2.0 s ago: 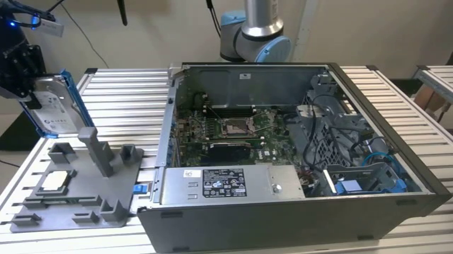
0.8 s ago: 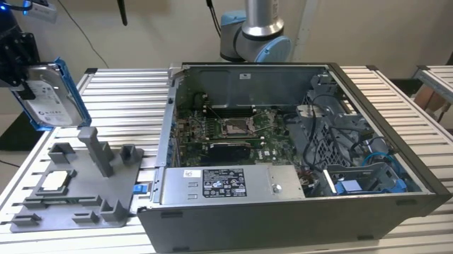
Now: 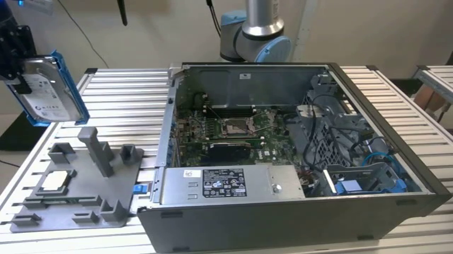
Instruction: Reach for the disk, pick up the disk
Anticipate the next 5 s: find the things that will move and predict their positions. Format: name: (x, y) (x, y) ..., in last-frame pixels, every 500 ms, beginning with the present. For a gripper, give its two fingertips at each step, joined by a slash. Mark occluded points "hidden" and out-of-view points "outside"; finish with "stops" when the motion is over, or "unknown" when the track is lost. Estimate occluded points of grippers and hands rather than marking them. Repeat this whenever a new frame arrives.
hard disk in blue caddy: (46, 90) (43, 84) (40, 78) (36, 71) (33, 64) (29, 58) (26, 52) (24, 49) (21, 45) (23, 44) (26, 43)
gripper: (30, 90)/(30, 90) (27, 85)/(27, 85) (22, 78)/(22, 78) (17, 71)/(17, 71) (13, 64)/(13, 64) (8, 57)/(8, 57) (4, 52)/(4, 52) (2, 48)/(2, 48) outside stops

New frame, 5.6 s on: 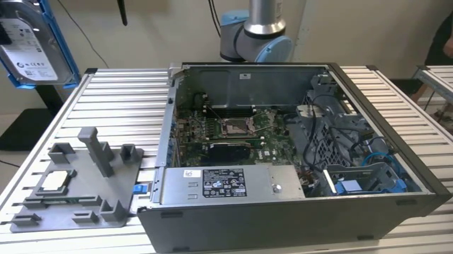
hard disk in blue caddy: (30, 43) (38, 43) (45, 43) (52, 42) (59, 42) (66, 42) (73, 42) (80, 42) (87, 42) (94, 42) (102, 42)
gripper: (9, 42)/(9, 42) (18, 42)/(18, 42) (27, 42)/(27, 42) (34, 42)/(34, 42) (42, 41)/(42, 41) (49, 41)/(49, 41) (56, 41)/(56, 41) (63, 41)/(63, 41) (70, 41)/(70, 41) (78, 41)/(78, 41) (85, 41)/(85, 41)

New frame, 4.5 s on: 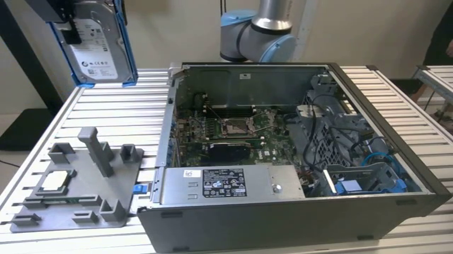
hard disk in blue caddy: (94, 42) (102, 42) (110, 42) (116, 42) (123, 42) (134, 41) (146, 41) (157, 41) (169, 41) (181, 41) (194, 41)
gripper: (78, 41)/(78, 41) (85, 41)/(85, 41) (93, 41)/(93, 41) (100, 41)/(100, 41) (108, 41)/(108, 41) (119, 41)/(119, 41) (131, 41)/(131, 41) (142, 40)/(142, 40) (154, 40)/(154, 40) (166, 40)/(166, 40) (179, 40)/(179, 40)

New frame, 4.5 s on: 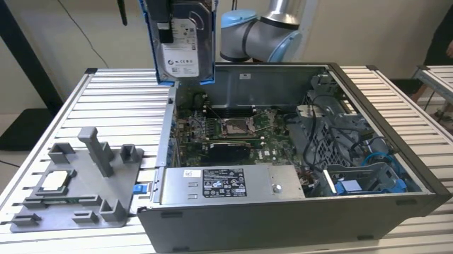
hard disk in blue caddy: (181, 41) (194, 41) (207, 41) (218, 41) (229, 42) (240, 42) (248, 42) (255, 41) (260, 41) (263, 40) (266, 40)
gripper: (166, 40)/(166, 40) (179, 40)/(179, 40) (192, 41)/(192, 41) (203, 43)/(203, 43) (214, 43)/(214, 43) (223, 43)/(223, 43) (230, 43)/(230, 43) (237, 41)/(237, 41) (244, 40)/(244, 40) (250, 39)/(250, 39) (252, 39)/(252, 39)

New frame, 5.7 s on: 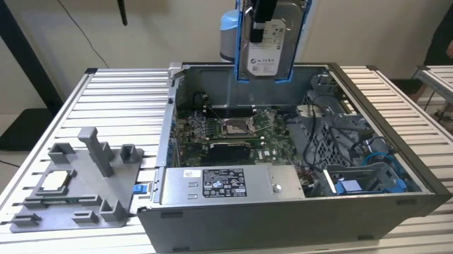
hard disk in blue caddy: (270, 39) (272, 40) (274, 42) (277, 45) (280, 48) (282, 51) (286, 55) (289, 59) (292, 63) (296, 67) (299, 71)
gripper: (253, 39)/(253, 39) (254, 40)/(254, 40) (257, 42)/(257, 42) (259, 45)/(259, 45) (261, 48)/(261, 48) (263, 51)/(263, 51) (265, 55)/(265, 55) (268, 59)/(268, 59) (271, 63)/(271, 63) (273, 67)/(273, 67) (276, 71)/(276, 71)

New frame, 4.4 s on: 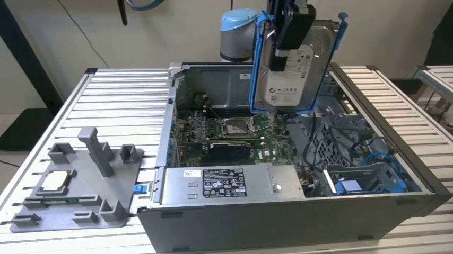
hard disk in blue caddy: (295, 66) (299, 70) (302, 75) (306, 80) (309, 86) (314, 91) (319, 95) (326, 99) (336, 104) (350, 107) (365, 111)
gripper: (273, 66)/(273, 66) (275, 71)/(275, 71) (278, 75)/(278, 75) (280, 80)/(280, 80) (283, 86)/(283, 86) (286, 92)/(286, 92) (291, 97)/(291, 97) (298, 101)/(298, 101) (307, 105)/(307, 105) (323, 110)/(323, 110) (336, 112)/(336, 112)

